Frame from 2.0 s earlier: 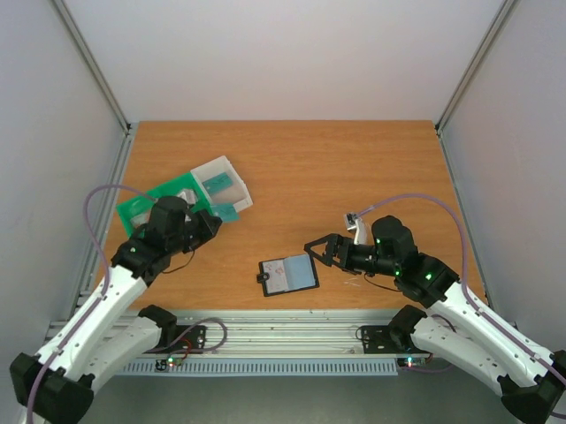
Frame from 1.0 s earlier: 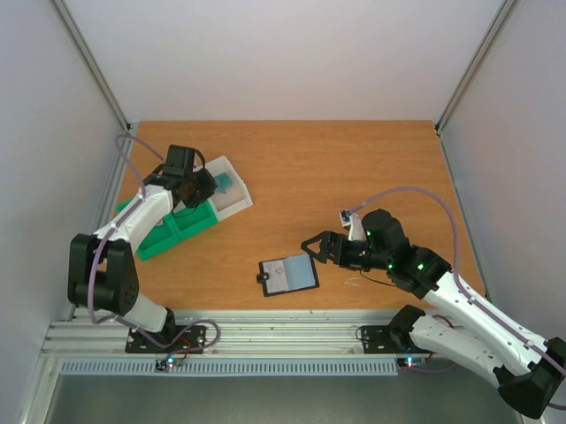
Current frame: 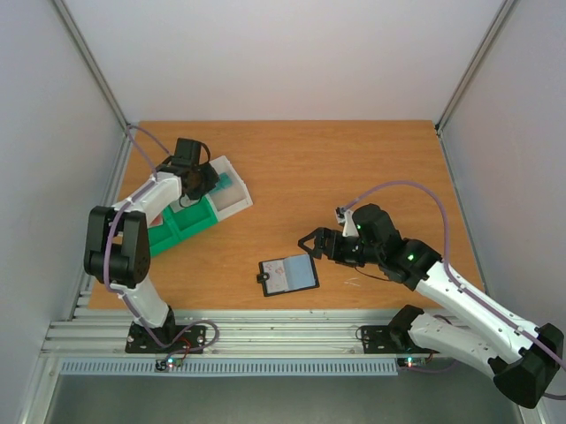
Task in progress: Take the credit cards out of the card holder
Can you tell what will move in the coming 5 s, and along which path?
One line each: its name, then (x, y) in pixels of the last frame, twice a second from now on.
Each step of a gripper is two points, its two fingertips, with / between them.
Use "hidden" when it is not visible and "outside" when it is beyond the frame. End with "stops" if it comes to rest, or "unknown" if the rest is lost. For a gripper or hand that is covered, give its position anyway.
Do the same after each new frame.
robot's left gripper: (211, 183)/(212, 183) (212, 181)/(212, 181) (211, 181)/(212, 180) (209, 183)/(213, 181) (207, 181)/(212, 178) (202, 178)/(214, 171) (206, 196)/(220, 188) (231, 239)/(243, 235) (240, 258)/(250, 253) (247, 261)/(254, 257) (256, 264)/(260, 262)
robot's right gripper: (299, 243)/(323, 250) (299, 241)/(323, 246) (299, 242)/(323, 246) (298, 242)/(323, 246) (298, 242)/(323, 246) (302, 245)/(327, 248) (306, 254)/(314, 255) (291, 265)/(298, 266) (284, 271)/(289, 271) stops

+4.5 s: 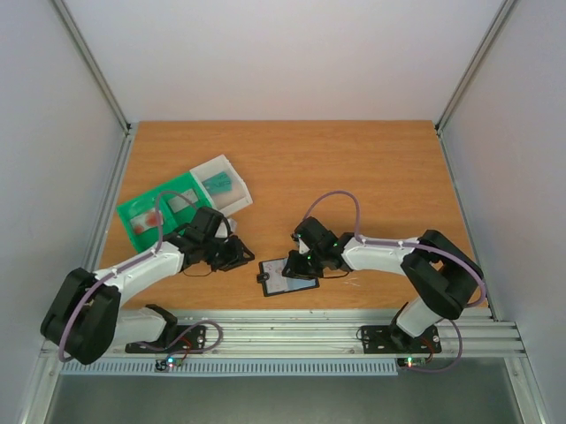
white credit card with pink pattern: (275, 276) (275, 276) (275, 276) (275, 276) (275, 276) (275, 276) (276, 276) (277, 275) (284, 274) stops
robot's left gripper: (247, 260)/(254, 257) (256, 264)/(260, 262) (260, 268)/(261, 268) (262, 264)/(265, 263) stops
robot's right gripper: (283, 274)/(287, 275) (283, 274)/(286, 275) (283, 274)/(287, 274) (283, 273)/(287, 274) (284, 273)/(288, 274) (283, 274)/(287, 274) (284, 274)/(286, 274) (285, 274)/(285, 274) (294, 269)/(294, 269) stops

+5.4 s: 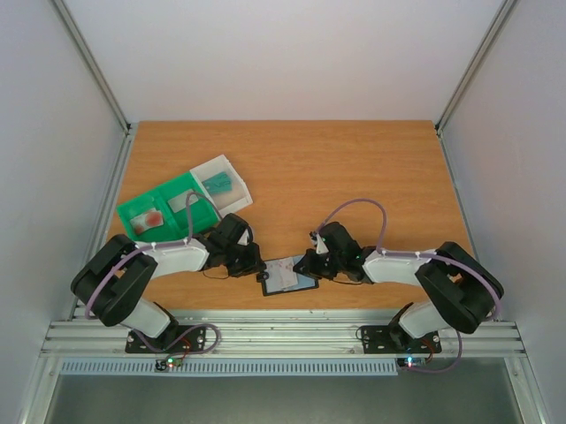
white credit card with pink pattern: (287, 273) (292, 271) (292, 267) (283, 257) (283, 253) (281, 261) (278, 271) (275, 282) (275, 283) (274, 279) (271, 271)
robot's left gripper: (264, 267)/(265, 266) (258, 264)/(264, 262) (258, 254)/(270, 249) (265, 249)/(273, 243) (275, 243)/(276, 242) (277, 246)/(277, 246) (275, 259)/(275, 259) (273, 266)/(273, 266) (273, 267)/(273, 267) (273, 268)/(273, 268) (271, 262)/(273, 262)
robot's right gripper: (295, 269)/(295, 269) (302, 267)/(302, 267) (300, 264)/(300, 264) (292, 253)/(292, 253) (292, 249)/(292, 249) (294, 254)/(298, 254) (297, 258)/(302, 254) (289, 268)/(293, 265) (285, 269)/(288, 267) (284, 270)/(286, 269) (283, 268)/(283, 268)

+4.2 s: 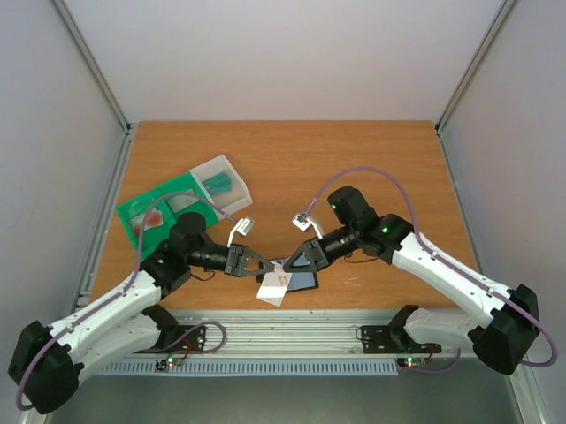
white credit card with pink pattern: (275, 284) (272, 275) (269, 267) (267, 236) (260, 226) (258, 222) (253, 219) (237, 209) (205, 202) (185, 200) (182, 200)
robot's left gripper: (273, 268)/(273, 268) (273, 268)/(273, 268) (260, 248)/(265, 249) (233, 239)/(239, 236) (240, 238)/(244, 231) (246, 231)/(246, 231) (246, 233)/(246, 233) (234, 215)/(234, 215) (195, 206)/(196, 206) (170, 201)/(170, 201) (173, 198)/(173, 198)
robot's right gripper: (285, 269)/(288, 268) (284, 270)/(284, 270) (282, 259)/(282, 259) (283, 229)/(283, 229) (275, 217)/(275, 217) (275, 218)/(275, 218) (276, 221)/(281, 229) (287, 231)/(302, 238) (289, 242)/(306, 246) stops

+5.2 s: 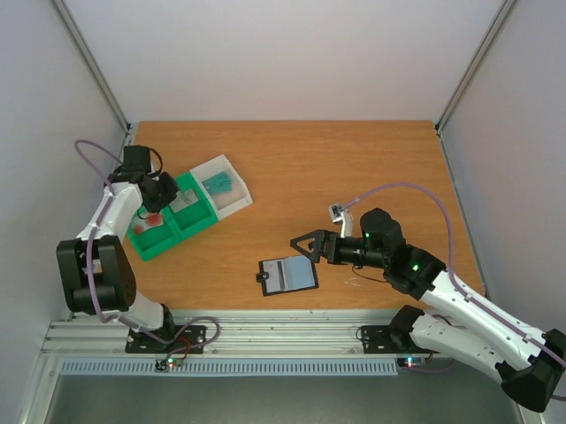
robot's left gripper: (174, 195)/(174, 195) (176, 195)/(176, 195) (175, 195)/(176, 194) (174, 196)/(175, 196) (172, 197)/(174, 196) (170, 199)/(174, 195) (160, 194)/(174, 183) (185, 222)/(201, 211) (221, 250)/(234, 243) (239, 263)/(250, 256) (251, 265)/(257, 262)
robot's right gripper: (291, 243)/(309, 245) (294, 243)/(313, 244) (293, 242)/(313, 243) (295, 241)/(315, 243) (295, 241)/(316, 242) (297, 241)/(318, 242) (300, 244)/(323, 244) (301, 256)/(313, 257) (295, 268)/(307, 270) (297, 271)/(314, 271) (295, 272)/(307, 272)

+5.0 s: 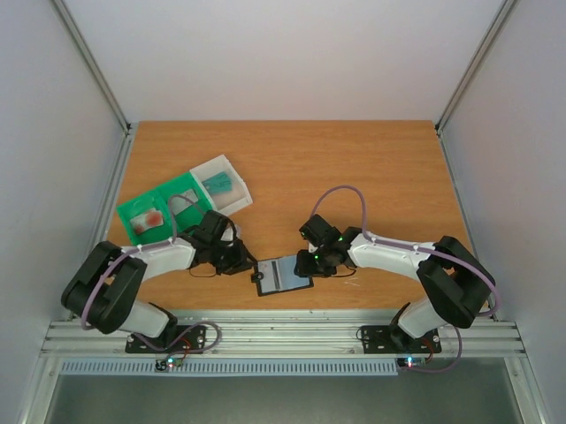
robot's left gripper: (251, 266)/(257, 263) (256, 262)/(259, 260) (255, 263)/(260, 260) (253, 259)/(261, 254) (254, 262)/(262, 257) (254, 262)/(262, 257) (256, 262)/(265, 256) (258, 263)/(267, 257) (262, 263)/(268, 258) (266, 263)/(269, 260) (273, 264)/(278, 260)
robot's right gripper: (295, 272)/(307, 272) (296, 274)/(301, 274) (297, 273)/(297, 273) (294, 266)/(301, 266) (276, 272)/(281, 272) (281, 274)/(283, 274) (282, 274)/(282, 274) (282, 274)/(282, 274) (282, 274)/(282, 274) (281, 273)/(282, 273) (286, 271)/(289, 271)

